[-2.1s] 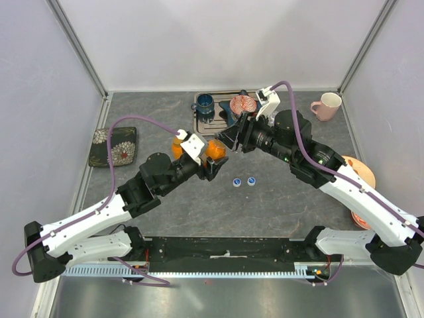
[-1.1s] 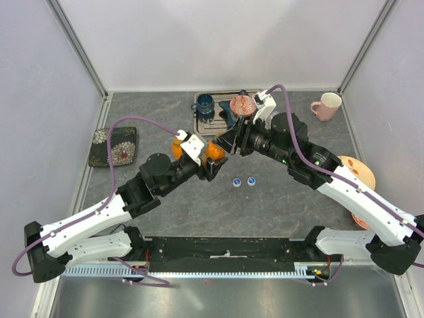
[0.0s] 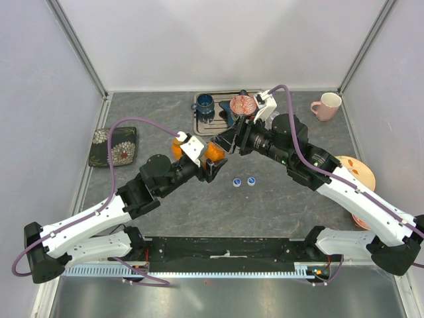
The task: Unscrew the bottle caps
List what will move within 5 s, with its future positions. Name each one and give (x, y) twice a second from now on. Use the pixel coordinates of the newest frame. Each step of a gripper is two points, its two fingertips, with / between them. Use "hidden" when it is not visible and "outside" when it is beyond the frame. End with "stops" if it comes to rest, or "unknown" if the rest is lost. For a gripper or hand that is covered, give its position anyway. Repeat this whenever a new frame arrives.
orange juice bottle: (213, 153) (213, 153) (211, 156) (215, 177) (212, 188) (212, 188) (214, 184) (215, 182) (216, 157) (213, 152) (213, 151)
orange bottle cap: hidden hidden hidden (219, 160) (219, 174) (220, 174) (221, 169) (221, 168) (220, 144) hidden hidden
robot's left gripper: (213, 144)/(227, 158) (213, 144)/(226, 158) (218, 149)/(226, 164) (230, 176)/(220, 191) (226, 187)/(214, 201) (226, 186)/(216, 201) (227, 180)/(220, 196) (227, 177)/(222, 193) (219, 147)/(228, 161) (216, 144)/(228, 157) (215, 143)/(228, 156)
robot's right gripper: (213, 137)/(224, 136) (215, 138)/(222, 137) (214, 142)/(220, 138) (214, 166)/(215, 156) (216, 181)/(214, 169) (216, 179)/(214, 168) (213, 174)/(215, 157) (210, 152)/(220, 133) (216, 130)/(234, 122) (211, 133)/(227, 127) (212, 135)/(223, 131)

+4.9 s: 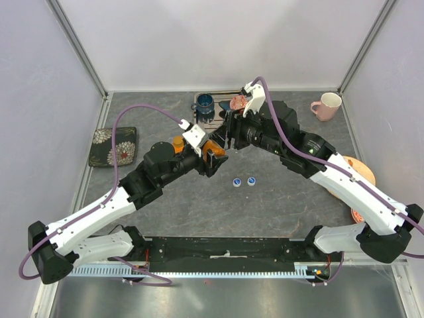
orange juice bottle: (213, 151) (213, 152) (215, 159) (217, 168) (219, 177) (187, 157) (173, 150) (173, 152) (187, 162) (208, 175) (217, 175)
orange bottle cap: hidden hidden hidden hidden (241, 156) hidden hidden hidden hidden (221, 189) (221, 189)
robot's left gripper: (215, 143)/(228, 156) (215, 144)/(227, 157) (224, 153)/(231, 170) (232, 174)/(227, 194) (231, 174)/(226, 192) (183, 143)/(197, 154) (173, 146)/(187, 156) (173, 148)/(188, 157) (174, 149)/(189, 158) (204, 161)/(213, 175) (225, 170)/(227, 187)
robot's right gripper: (212, 134)/(224, 130) (214, 136)/(221, 133) (216, 147)/(221, 140) (224, 172)/(224, 161) (235, 161)/(236, 149) (234, 173)/(241, 169) (222, 185)/(229, 182) (221, 188)/(227, 185) (214, 181)/(228, 176) (219, 134)/(237, 128) (217, 156)/(231, 145)

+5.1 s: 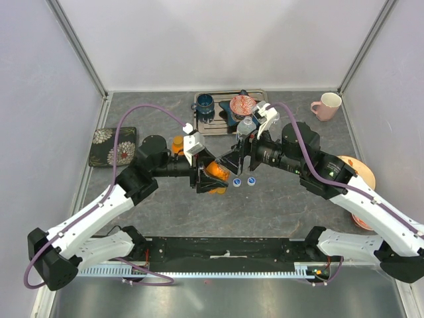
orange juice bottle: (217, 174) (216, 166) (216, 166) (215, 162) (216, 153) (220, 142) (223, 133) (221, 140) stops
robot's left gripper: (226, 167)/(228, 183) (225, 160)/(229, 175) (223, 160)/(228, 175) (220, 155)/(228, 171) (209, 148)/(223, 166) (201, 155)/(216, 172) (186, 164)/(201, 181) (170, 163)/(188, 177) stops
robot's right gripper: (217, 159)/(231, 148) (217, 160)/(229, 150) (220, 154)/(226, 150) (219, 152)/(225, 148) (223, 146)/(230, 142) (233, 131)/(241, 128) (227, 125)/(236, 123) (219, 132)/(227, 130) (226, 132)/(233, 130) (221, 131)/(228, 130) (220, 131)/(227, 130)

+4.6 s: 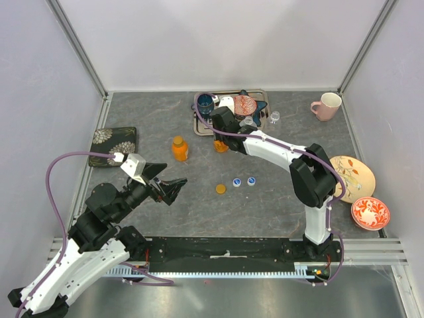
orange juice bottle: (180, 150) (180, 150) (180, 150) (180, 150) (180, 150) (180, 150) (191, 140) (217, 137) (223, 153) (211, 159) (205, 157)
orange bottle cap: (178, 140) (178, 140) (178, 140) (178, 140) hidden hidden hidden (244, 134) (236, 141) (222, 147) (216, 146)
robot's left gripper: (168, 164)/(186, 177) (168, 164)/(186, 177) (168, 164)/(186, 177) (132, 163)/(155, 164) (125, 167)/(149, 166) (125, 169)/(149, 168) (126, 166)/(150, 166) (169, 128)/(192, 133) (206, 119)/(204, 132) (216, 151)/(213, 172) (216, 158)/(214, 177)
robot's right gripper: (220, 131)/(227, 130) (219, 131)/(228, 130) (216, 131)/(230, 128) (174, 131)/(190, 124) (174, 147)/(191, 139) (175, 146)/(187, 140) (188, 144)/(196, 141) (230, 123)/(239, 119) (233, 152)/(240, 146) (211, 156)/(217, 149) (208, 154)/(213, 148)

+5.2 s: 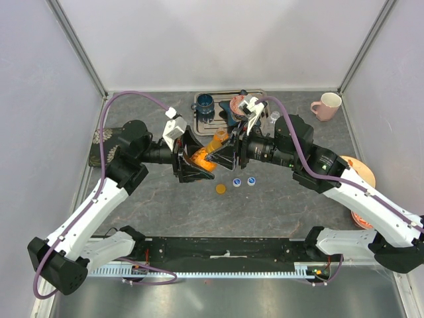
orange juice bottle: (205, 157) (209, 152) (206, 146) (205, 144) (204, 145) (207, 151) (211, 168) (208, 179) (208, 176) (208, 168) (207, 158)
orange bottle cap: (215, 146) hidden (211, 136) hidden hidden hidden (216, 156) (216, 169) (216, 165) (217, 161) hidden
robot's left gripper: (216, 159)/(214, 176) (216, 151)/(221, 167) (206, 142)/(219, 156) (202, 139)/(217, 152) (201, 139)/(216, 152) (210, 145)/(222, 160) (225, 170)/(217, 188) (221, 183)/(208, 200) (222, 176)/(213, 194) (221, 164)/(218, 183) (214, 140)/(226, 155)
robot's right gripper: (208, 155)/(213, 149) (209, 136)/(226, 125) (210, 126)/(228, 123) (204, 129)/(218, 127) (206, 129)/(213, 127) (209, 136)/(216, 132) (215, 161)/(216, 151) (215, 176)/(213, 164) (214, 174)/(215, 156) (215, 156)/(224, 130) (212, 120)/(233, 113)

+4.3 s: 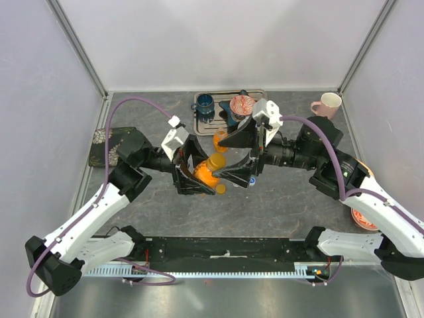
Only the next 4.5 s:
orange juice bottle: (208, 172) (208, 162) (207, 151) (207, 141) (207, 144) (210, 159) (213, 182) (213, 172) (197, 166) (181, 160)
orange bottle cap: (217, 161) hidden hidden hidden hidden (219, 149) (226, 173) (245, 154) hidden hidden
robot's left gripper: (221, 172)/(215, 190) (218, 146)/(226, 162) (207, 135)/(221, 149) (205, 135)/(220, 148) (206, 137)/(220, 150) (216, 149)/(224, 168) (228, 182)/(218, 202) (227, 171)/(219, 189) (181, 144)/(192, 160) (180, 152)/(192, 164)
robot's right gripper: (213, 170)/(218, 144) (219, 120)/(238, 108) (206, 124)/(225, 119) (206, 124)/(221, 120) (207, 127)/(216, 124) (210, 144)/(216, 137) (223, 180)/(221, 167) (240, 157)/(243, 145) (237, 167)/(245, 163) (235, 190)/(242, 187)

